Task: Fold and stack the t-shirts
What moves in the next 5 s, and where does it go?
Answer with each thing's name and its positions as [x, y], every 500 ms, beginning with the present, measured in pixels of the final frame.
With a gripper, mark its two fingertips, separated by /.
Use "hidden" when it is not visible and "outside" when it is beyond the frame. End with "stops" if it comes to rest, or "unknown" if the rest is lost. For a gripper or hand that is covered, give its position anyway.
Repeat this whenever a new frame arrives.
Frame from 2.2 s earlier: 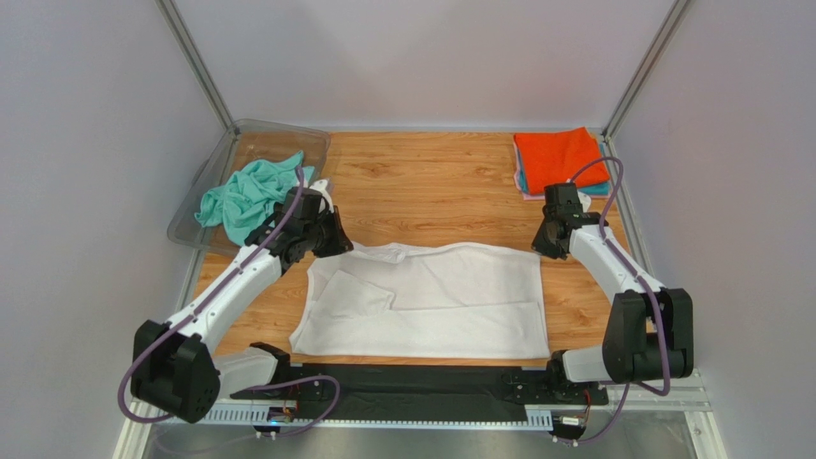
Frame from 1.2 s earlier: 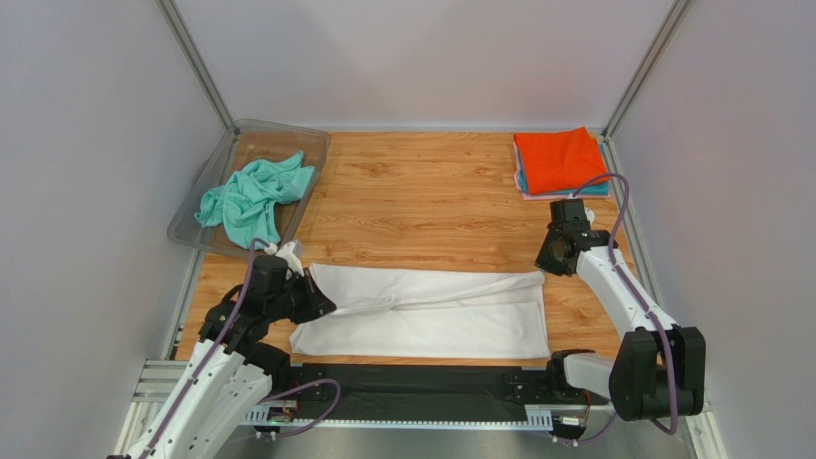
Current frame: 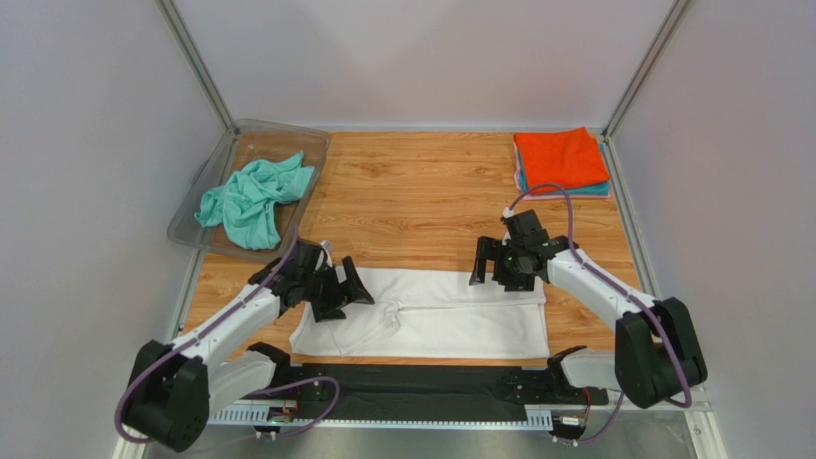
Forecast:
white t-shirt: [425, 312] [437, 291] [431, 278] [430, 278] [430, 278] [429, 276] [429, 264] [430, 255] stops
robot's left gripper: [346, 315]/[373, 301] [373, 264]/[400, 251] [411, 204]/[434, 192] [405, 200]/[430, 190] [346, 238]/[375, 236] [327, 297]/[355, 290] [331, 306]/[359, 296] [355, 310]/[379, 303] [369, 338]/[392, 336] [379, 343]/[397, 340] [387, 341]/[387, 341]
robot's right gripper: [472, 282]/[505, 288] [466, 295]/[497, 301] [428, 349]/[457, 346] [416, 310]/[449, 304] [419, 234]/[454, 231] [410, 225]/[442, 217] [415, 215]/[447, 212] [421, 205]/[452, 203] [444, 218]/[481, 219] [464, 280]/[501, 285] [462, 301]/[497, 305]

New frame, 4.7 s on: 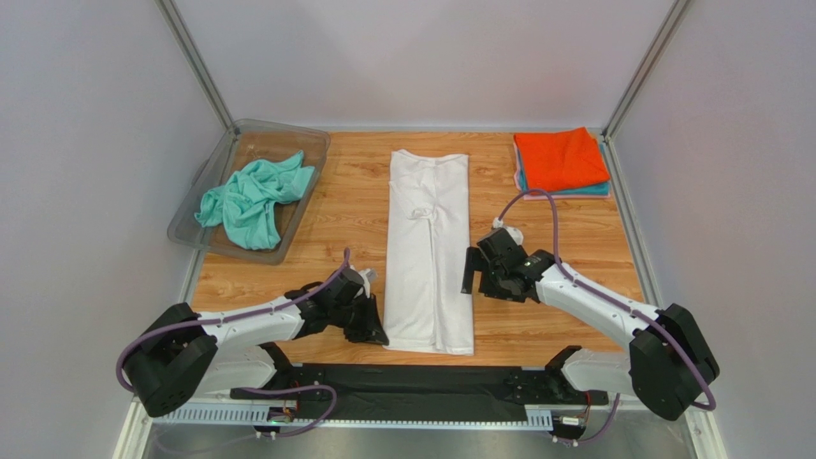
white t-shirt: [430, 255] [428, 256] [426, 257] [426, 260] [426, 263] [428, 247] [427, 233] [428, 226] stops
robot's left gripper: [386, 341]/[389, 341] [385, 342]/[385, 342] [382, 342]/[382, 342] [381, 345]/[381, 345] [378, 349]/[378, 349] [393, 317]/[393, 317] [399, 269]/[399, 269] [395, 238]/[395, 238] [396, 222]/[396, 222] [394, 224]/[394, 224] [375, 223]/[402, 215]
robot's right gripper: [464, 289]/[500, 295] [457, 318]/[493, 319] [459, 358]/[478, 358] [462, 358]/[467, 358] [464, 364]/[464, 364] [459, 318]/[459, 318] [462, 269]/[462, 269] [470, 240]/[470, 240] [467, 225]/[467, 225] [464, 225]/[464, 225] [453, 213]/[473, 216]

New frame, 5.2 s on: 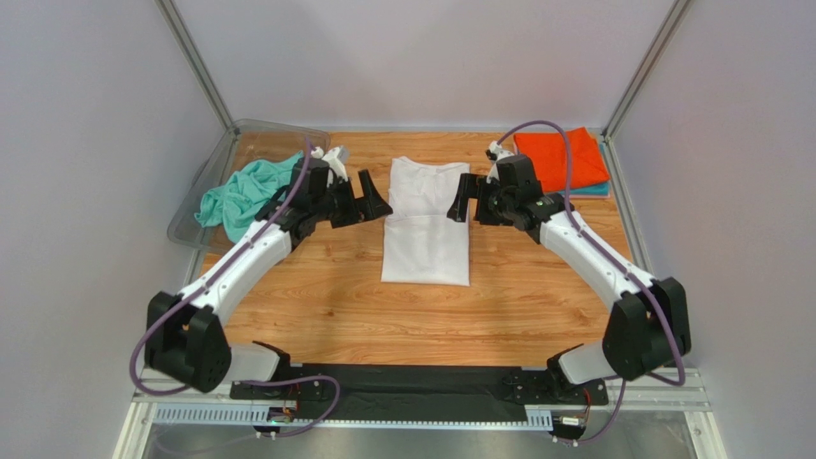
white t-shirt: [427, 222] [427, 222] [427, 221] [427, 219] [427, 218] [427, 218] [427, 218] [427, 218] [426, 220] [424, 221] [421, 238]
robot's left gripper: [363, 217]/[391, 210] [328, 272]/[357, 266] [315, 281]/[343, 274] [324, 290]/[351, 282] [336, 283]/[362, 275] [353, 274]/[377, 267] [368, 269]/[380, 266] [378, 264]/[379, 263] [377, 270]/[377, 270] [375, 270]/[375, 270] [369, 274]/[369, 274]
robot's right gripper: [449, 214]/[481, 217] [405, 254]/[433, 249] [369, 228]/[396, 225] [371, 216]/[399, 215] [397, 186]/[430, 183] [441, 232]/[476, 231] [457, 257]/[493, 258] [460, 267]/[495, 269] [452, 282]/[480, 281] [450, 285]/[463, 283] [449, 295]/[449, 295]

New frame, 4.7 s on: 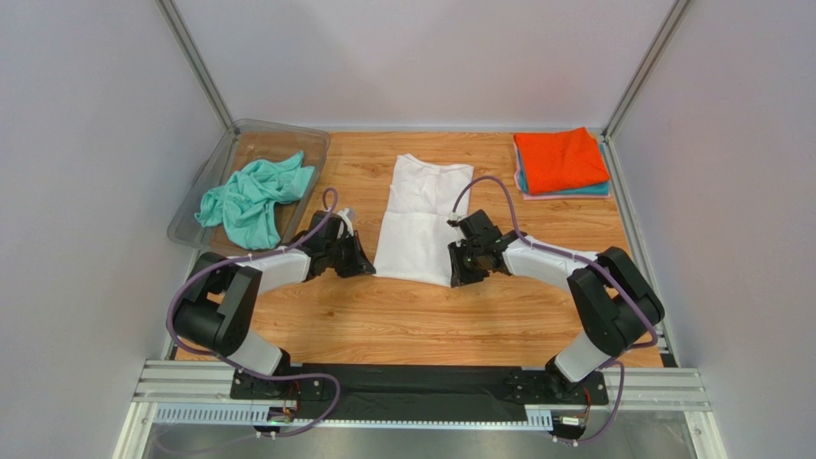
white t-shirt: [423, 222] [420, 247] [413, 294] [414, 289] [418, 282] [427, 271] [431, 268] [434, 267] stops
robot's left gripper: [374, 270]/[374, 270] [360, 278]/[360, 278] [346, 289]/[346, 289] [356, 268]/[356, 268] [374, 243]/[374, 243] [393, 221]/[393, 221] [407, 217]/[407, 217] [400, 218]/[423, 213] [399, 200]/[426, 200] [404, 236]/[430, 234] [401, 262]/[426, 259]
robot's right gripper: [452, 284]/[455, 284] [438, 310]/[438, 310] [427, 351]/[427, 351] [439, 327]/[439, 327] [456, 303]/[456, 303] [471, 280]/[471, 280] [479, 269]/[479, 269] [480, 260]/[487, 264] [473, 239]/[499, 251] [447, 250]/[472, 260] [451, 248]/[477, 260]

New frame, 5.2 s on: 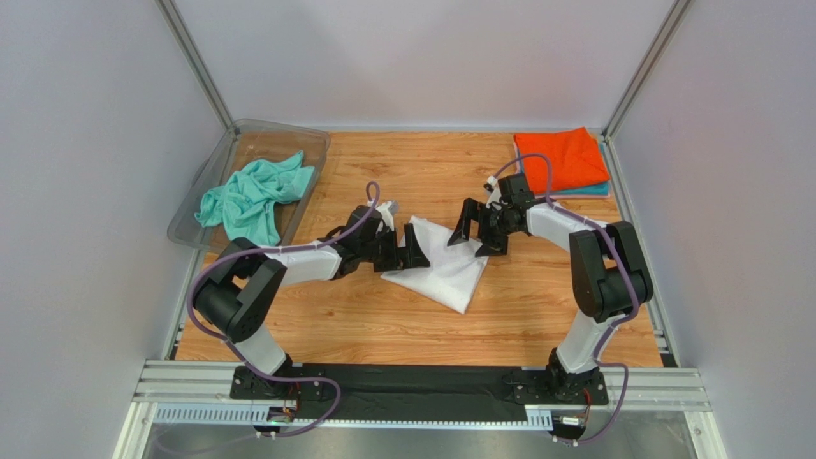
white t-shirt: [439, 264] [442, 268] [442, 268] [442, 268] [442, 267] [444, 258] [468, 229] [517, 188] [541, 154] [548, 149] [553, 155]
robot's left gripper: [405, 267]/[430, 264] [394, 265]/[423, 268] [328, 267]/[364, 265] [315, 277]/[350, 273] [314, 282]/[349, 279] [308, 287]/[343, 281] [290, 293]/[325, 282] [273, 296]/[308, 280] [263, 295]/[297, 276] stops
robot's right gripper: [450, 243]/[476, 253] [471, 210]/[504, 213] [488, 260]/[520, 271] [472, 268]/[501, 278] [466, 266]/[490, 272] [467, 253]/[467, 253] [487, 209]/[487, 209] [535, 159]/[536, 159] [557, 126]/[557, 126] [570, 125]/[570, 125] [586, 132]/[586, 132]

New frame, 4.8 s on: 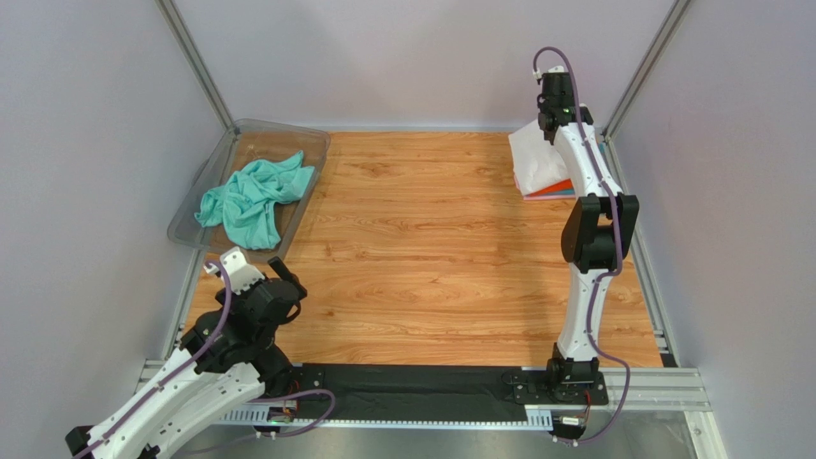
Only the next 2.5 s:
robot's left gripper: [261, 296]/[294, 275] [261, 295]/[295, 275] [267, 287]/[302, 268] [291, 281]/[326, 269] [302, 292]/[336, 284] [298, 294]/[332, 285]
robot's right gripper: [576, 130]/[577, 130] [582, 144]/[601, 140] [581, 137]/[618, 134] [558, 179]/[598, 194] [529, 251]/[564, 267] [529, 253]/[563, 268]

